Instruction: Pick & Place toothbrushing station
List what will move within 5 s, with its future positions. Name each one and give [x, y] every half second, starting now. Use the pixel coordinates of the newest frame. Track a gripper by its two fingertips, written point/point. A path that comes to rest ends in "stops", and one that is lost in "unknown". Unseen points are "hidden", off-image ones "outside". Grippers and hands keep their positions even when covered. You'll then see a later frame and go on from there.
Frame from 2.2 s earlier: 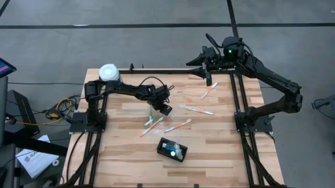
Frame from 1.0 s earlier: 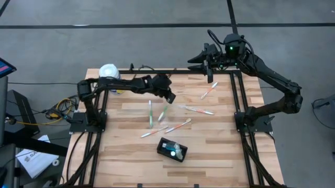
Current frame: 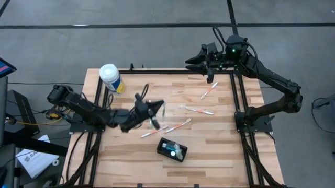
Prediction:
green toothbrush in wrapper: [164, 109] [165, 123] [164, 129] [164, 133] [163, 137] [164, 139] [165, 142] stops
robot's left gripper: [164, 100]/[164, 100] [162, 115]/[162, 115] [165, 119]/[165, 119] [162, 124]/[162, 124] [163, 128]/[163, 128] [166, 133]/[166, 133] [167, 137]/[167, 138] [167, 132]/[168, 138] [136, 91]/[139, 94] [143, 89]/[144, 90] [148, 80]/[149, 80]
robot's right gripper: [186, 67]/[185, 63] [183, 75]/[182, 71] [183, 78]/[182, 74] [183, 79]/[182, 74] [183, 80]/[182, 75] [183, 86]/[182, 81] [183, 88]/[181, 83] [183, 88]/[181, 83] [182, 84]/[181, 79] [183, 72]/[182, 67] [186, 60]/[186, 56]

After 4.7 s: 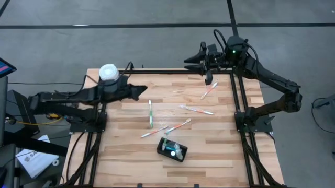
green toothbrush in wrapper: [151, 114] [151, 114] [151, 114] [151, 114] [151, 114] [151, 114] [151, 114] [151, 114] [147, 113] [149, 110] [156, 89]
robot's left gripper: [146, 86]/[147, 86] [150, 84]/[151, 83] [149, 100]/[151, 99] [148, 103]/[151, 103] [149, 104]/[152, 104] [145, 98]/[150, 99] [148, 101]/[152, 102] [149, 103]/[154, 103] [149, 104]/[151, 104] [154, 103]/[154, 103] [162, 76]/[162, 76]
robot's right gripper: [184, 67]/[184, 62] [187, 57]/[187, 53] [187, 59]/[187, 55] [187, 61]/[187, 57] [188, 63]/[188, 59] [188, 65]/[188, 61] [188, 65]/[188, 61] [188, 65]/[188, 61] [190, 60]/[190, 56] [190, 60]/[190, 55] [191, 57]/[190, 53]

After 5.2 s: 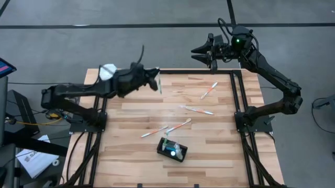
green toothbrush in wrapper: [159, 81] [163, 103] [160, 128] [165, 137] [165, 139] stops
robot's left gripper: [159, 69]/[159, 69] [163, 96]/[163, 96] [159, 123]/[160, 123] [165, 133]/[166, 133] [165, 134]/[165, 134] [162, 134]/[162, 134] [166, 136]/[167, 137] [165, 132]/[167, 138] [163, 112]/[167, 120] [161, 83]/[164, 87] [160, 70]/[162, 72]
robot's right gripper: [191, 57]/[191, 52] [189, 54]/[189, 50] [188, 56]/[188, 53] [186, 61]/[186, 57] [186, 64]/[186, 60] [186, 64]/[186, 60] [186, 64]/[185, 60] [186, 65]/[185, 60] [186, 65]/[185, 61] [186, 62]/[186, 57] [187, 47]/[189, 42]

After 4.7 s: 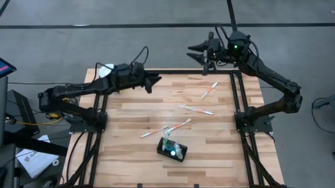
orange toothbrush in wrapper: [209, 90] [209, 90] [209, 90] [209, 90] [209, 90] [209, 90] hidden hidden [209, 91] [209, 90] [201, 78]
robot's left gripper: [160, 75]/[162, 78] [163, 68]/[164, 70] [161, 67]/[162, 69] [160, 65]/[161, 66] stops
robot's right gripper: [187, 54]/[188, 49] [184, 48]/[186, 44] [202, 72]/[203, 69] [204, 87]/[205, 84] [206, 93]/[206, 91] [207, 99]/[207, 96] [206, 96]/[205, 92] [203, 99]/[202, 96] [202, 100]/[201, 97] [198, 95]/[198, 95] [178, 66]/[178, 66]

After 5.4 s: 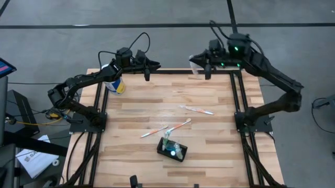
orange toothbrush in wrapper: [194, 65] [193, 98] [191, 123] [184, 132] [181, 132] [185, 135] [188, 138] [186, 141] [182, 145] stops
robot's left gripper: [160, 64]/[161, 66] [162, 68]/[163, 70] [162, 69]/[163, 71] [164, 72]/[164, 74] [165, 76]/[165, 79] stops
robot's right gripper: [188, 59]/[188, 59] [189, 94]/[189, 94] [191, 123]/[191, 123] [185, 122]/[185, 122] [177, 127]/[177, 127] [186, 131]/[186, 131] [187, 134]/[187, 134] [185, 137]/[185, 137] [183, 139]/[183, 139] [183, 141]/[183, 141] [184, 142]/[184, 142]

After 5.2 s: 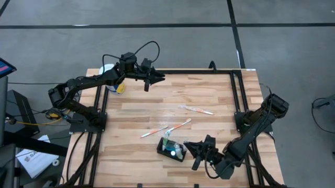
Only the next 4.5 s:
robot's left gripper: [165, 76]/[165, 79] [165, 76]/[165, 79] [165, 76]/[165, 79] [165, 76]/[165, 79] [165, 80]/[165, 83] [166, 81]/[166, 83] [166, 78]/[166, 81] [166, 78]/[166, 81] [165, 76]/[165, 79] [161, 69]/[162, 71]
robot's right gripper: [184, 142]/[184, 142] [181, 146]/[181, 146] [180, 147]/[182, 146] [182, 144]/[186, 138] [182, 111]/[187, 106] [186, 106]/[187, 99] [184, 103]/[184, 98] [182, 104]/[183, 99] [185, 108]/[186, 104] [183, 108]/[185, 104]

